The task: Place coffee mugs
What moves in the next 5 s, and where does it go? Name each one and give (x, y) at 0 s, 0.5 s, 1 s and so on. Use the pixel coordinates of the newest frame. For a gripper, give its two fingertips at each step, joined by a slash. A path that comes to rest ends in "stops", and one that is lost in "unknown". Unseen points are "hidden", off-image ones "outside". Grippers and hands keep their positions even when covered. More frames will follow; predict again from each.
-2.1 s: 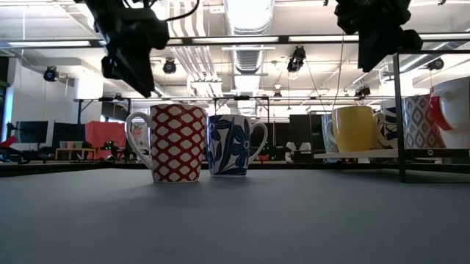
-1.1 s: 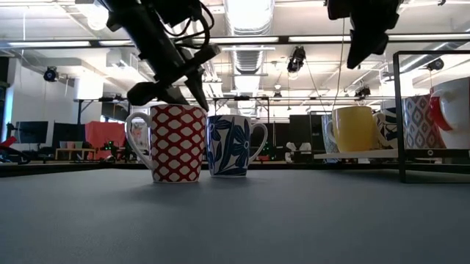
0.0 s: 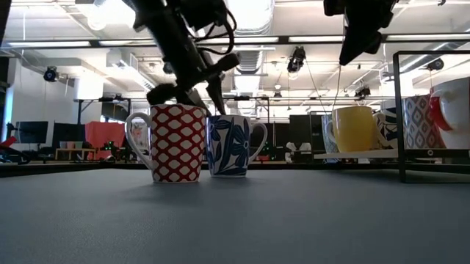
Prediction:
blue floral mug: (233, 145) (249, 144) (266, 142) (284, 144) (302, 147) stops
red lattice-patterned mug: (173, 143) (173, 143) (173, 143) (173, 143) (173, 143) (173, 143) (173, 143) (179, 143) (210, 142) (241, 141) (269, 141)
robot's left gripper: (215, 119)/(224, 115) (204, 123)/(213, 120) (236, 122)/(237, 122) (271, 122)/(271, 122) (279, 124)/(279, 124) (274, 117)/(280, 116) (202, 107)/(207, 109) (151, 105)/(158, 104) (162, 129)/(170, 128) (209, 127)/(210, 126) (254, 127)/(255, 127)
robot's right gripper: (342, 66)/(342, 68) (345, 67)/(345, 69) (345, 67)/(345, 69) (345, 67)/(345, 70) (346, 67)/(346, 70) (346, 68)/(346, 70) (346, 68)/(346, 70) (349, 75)/(349, 77) stops

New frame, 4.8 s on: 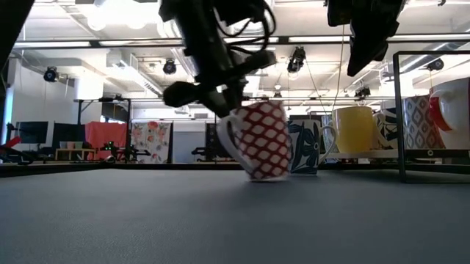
red lattice-patterned mug: (259, 141) (284, 142) (290, 143) stops
robot's left gripper: (234, 128)/(235, 128) (268, 128)/(269, 127) (271, 123)/(273, 122) (264, 123)/(274, 120) (244, 91)/(254, 87) (209, 72)/(216, 70) (183, 61)/(189, 61) (179, 60)/(185, 60) stops
robot's right gripper: (350, 78)/(350, 80) (350, 78)/(350, 80) (345, 75)/(345, 77) (343, 74)/(344, 77) (322, 74)/(322, 76) (314, 127)/(313, 127) (312, 121)/(312, 121) (313, 130)/(311, 130) (306, 122)/(305, 121) (309, 129)/(308, 128) (307, 132)/(306, 131)

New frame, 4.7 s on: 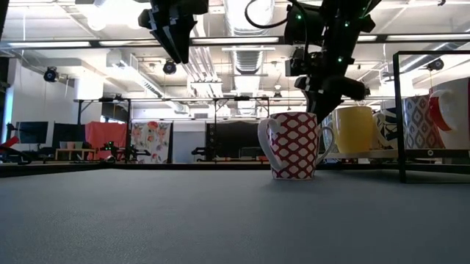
blue floral mug: (303, 147) (312, 144) (321, 140) (331, 128) (349, 114) (373, 117) (377, 120) stops
robot's left gripper: (178, 61)/(183, 61) (178, 61)/(184, 61) (177, 62)/(182, 63) (166, 51)/(169, 52) (150, 24)/(154, 22) (150, 22)/(154, 22) (150, 22)/(154, 21) (150, 22)/(155, 21) (150, 23)/(154, 22) (148, 27)/(153, 26) (146, 33)/(152, 33)
robot's right gripper: (308, 132)/(307, 131) (307, 132)/(307, 132) (318, 122)/(318, 122) (316, 111)/(316, 111) (330, 94)/(330, 94) (356, 104)/(356, 104) (360, 109)/(361, 109) (360, 106)/(360, 106) stops

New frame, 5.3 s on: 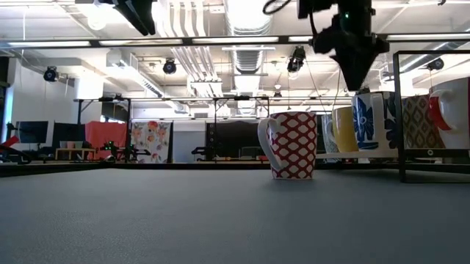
blue floral mug: (377, 121) (377, 121) (377, 121) (377, 121) (377, 121) (377, 121) (377, 121) (378, 121) (380, 121) (384, 121) (386, 121)
red lattice-patterned mug: (291, 145) (291, 145) (291, 145) (291, 145) (291, 145) (305, 133) (318, 120) (349, 106) (380, 99) (395, 105) (395, 110)
robot's left gripper: (146, 33)/(152, 33) (146, 33)/(151, 33) (143, 33)/(148, 31) (133, 27)/(136, 26) (125, 16)/(127, 13) stops
robot's right gripper: (354, 98)/(357, 98) (316, 80)/(318, 82) (309, 74)/(309, 77) (282, 108)/(283, 110) (282, 112)/(284, 113) (285, 136)/(285, 135) (316, 130)/(316, 130) (349, 99)/(349, 99) (377, 94)/(377, 94) (390, 97)/(390, 97) (394, 109)/(393, 109)

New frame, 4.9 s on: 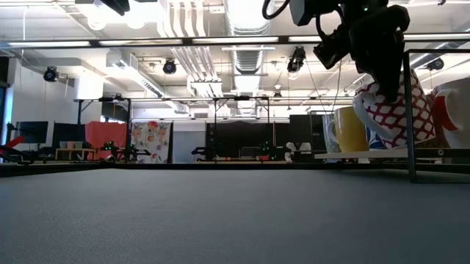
red lattice-patterned mug: (397, 110) (390, 112) (389, 113) (389, 113) (389, 113) (394, 112) (405, 111) (414, 110) stops
robot's left gripper: (124, 14)/(128, 11) (124, 14)/(128, 11) (124, 14)/(128, 11) (124, 14)/(127, 11) (123, 14)/(127, 11) (123, 15)/(126, 11) (123, 15)/(126, 11) (121, 15)/(125, 11) (101, 18)/(105, 13) (125, 42)/(127, 35) (146, 72)/(148, 63)
robot's right gripper: (394, 109)/(394, 109) (392, 107)/(392, 108) (395, 106)/(394, 107) (381, 81)/(380, 84) (335, 88)/(335, 89) (360, 96)/(360, 96) (375, 95)/(375, 95) (367, 87)/(366, 88) (321, 49)/(321, 52) (345, 43)/(345, 47) (366, 33)/(363, 38)

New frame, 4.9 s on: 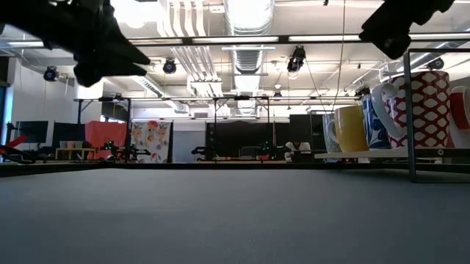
robot's left gripper: (146, 66)/(148, 58) (144, 82)/(147, 73) (144, 82)/(146, 74) (143, 91)/(145, 83) (143, 100)/(146, 94) (143, 109)/(146, 104) (141, 116)/(142, 111) (133, 119)/(130, 114) (119, 116)/(113, 109) (114, 110)/(109, 104) (115, 85)/(109, 75)
robot's right gripper: (362, 36)/(360, 41) (376, 21)/(372, 28) (390, 9)/(386, 15) (385, 12)/(381, 19) (383, 18)/(379, 24) stops

